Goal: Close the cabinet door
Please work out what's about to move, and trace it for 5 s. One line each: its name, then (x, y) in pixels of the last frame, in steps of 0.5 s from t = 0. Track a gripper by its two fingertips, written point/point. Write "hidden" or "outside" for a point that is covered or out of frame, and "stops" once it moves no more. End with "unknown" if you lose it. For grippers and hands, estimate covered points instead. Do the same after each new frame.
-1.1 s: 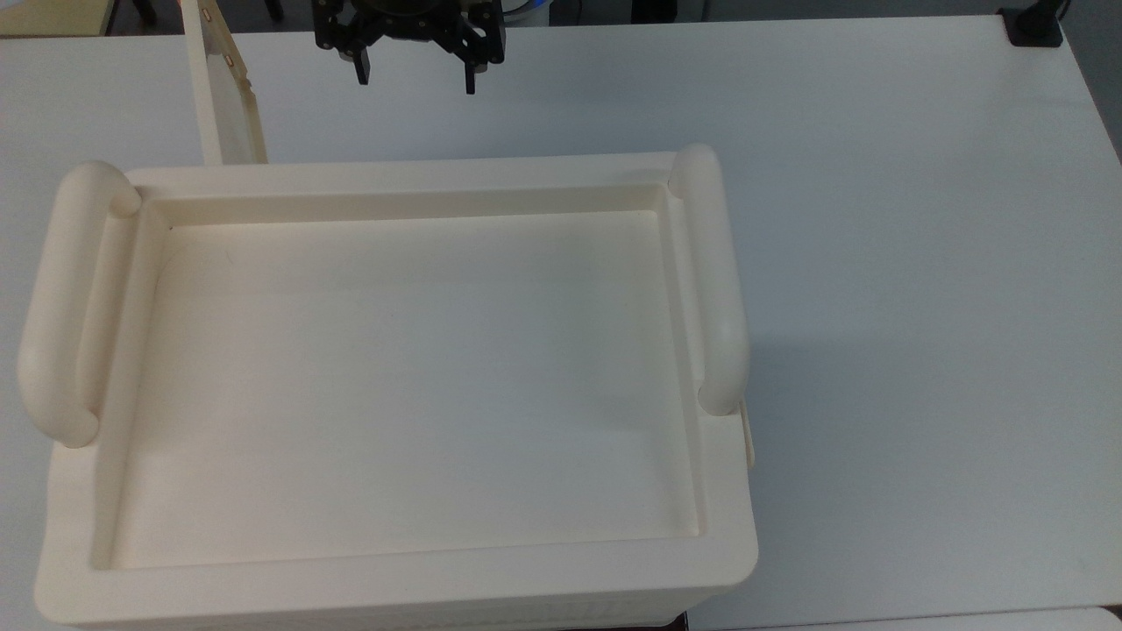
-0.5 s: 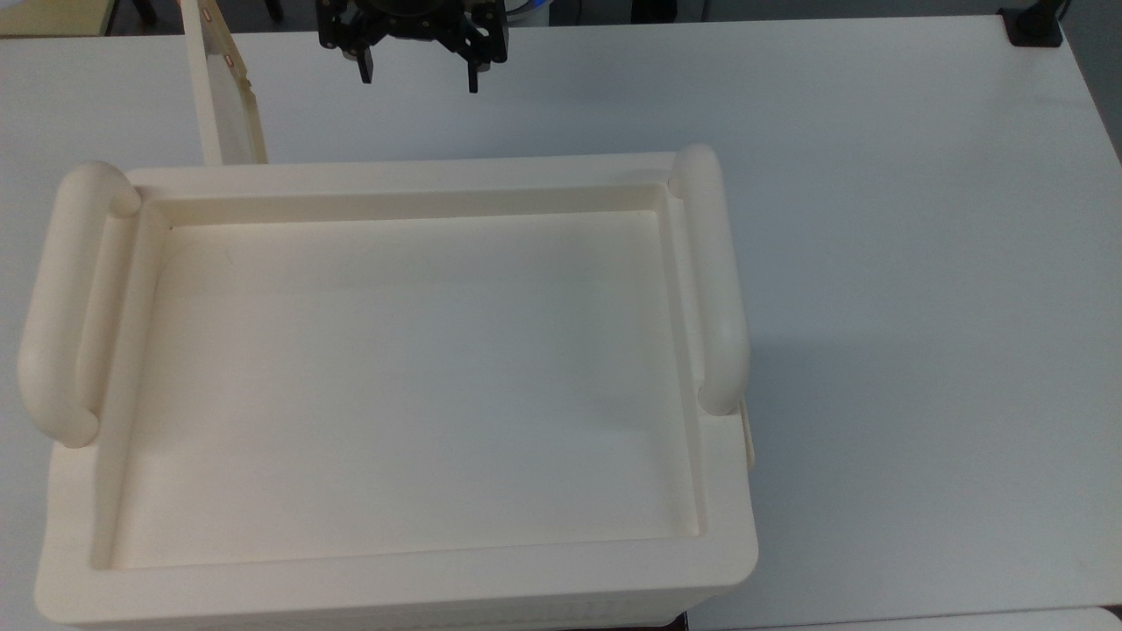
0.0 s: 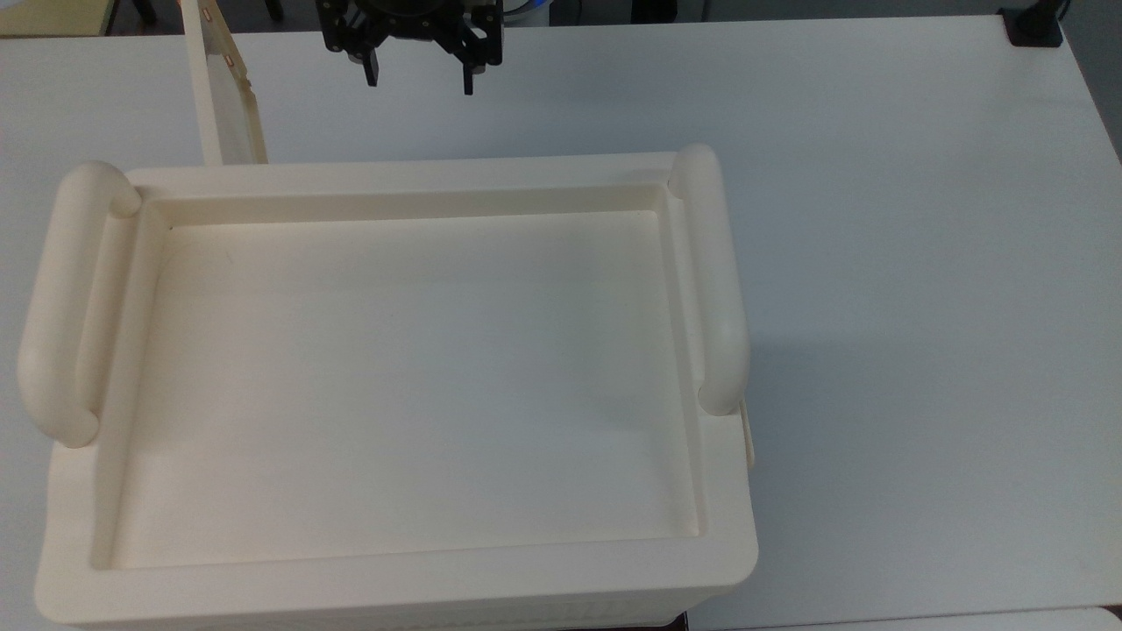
cream cabinet door: (231, 116) (231, 116) (231, 116) (231, 116) (231, 116) (231, 116) (231, 116) (323, 129) hidden hidden hidden
gripper: (378, 77)/(467, 85) (418, 88)/(429, 89) (420, 84)/(421, 84) (376, 35)/(377, 36) outside outside (116, 13)/(117, 13) (266, 53)/(267, 53) (379, 63)/(380, 63) (398, 91)/(399, 90) (421, 136)/(422, 136)

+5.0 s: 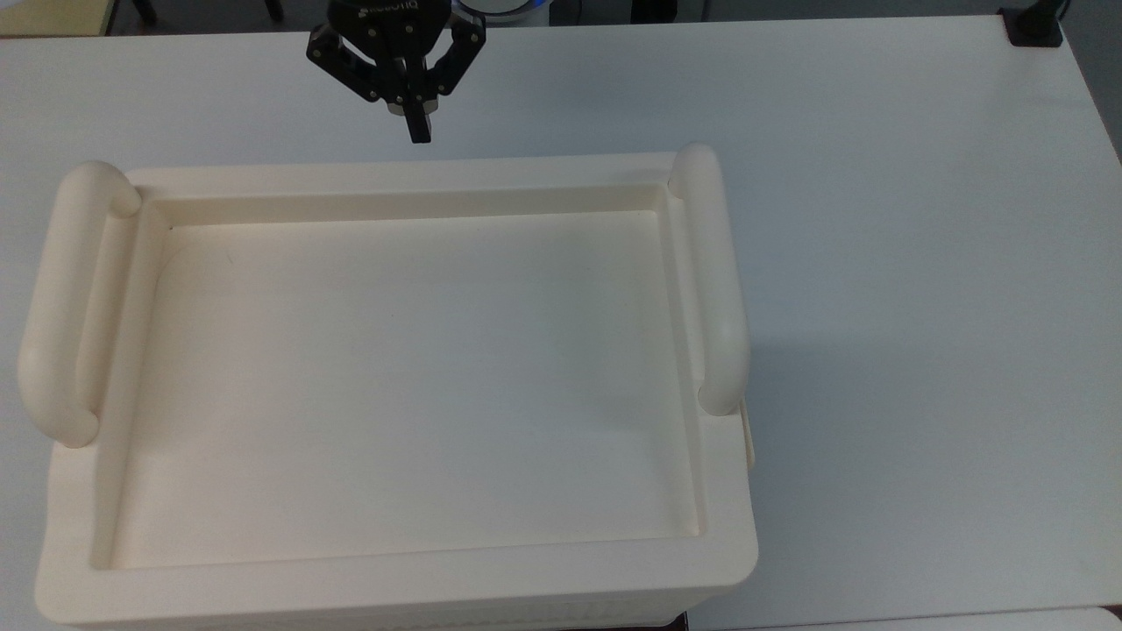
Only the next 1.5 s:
gripper: (421, 136)/(422, 136) (411, 89)/(426, 89) (378, 69)/(467, 70) (387, 78)/(488, 88)

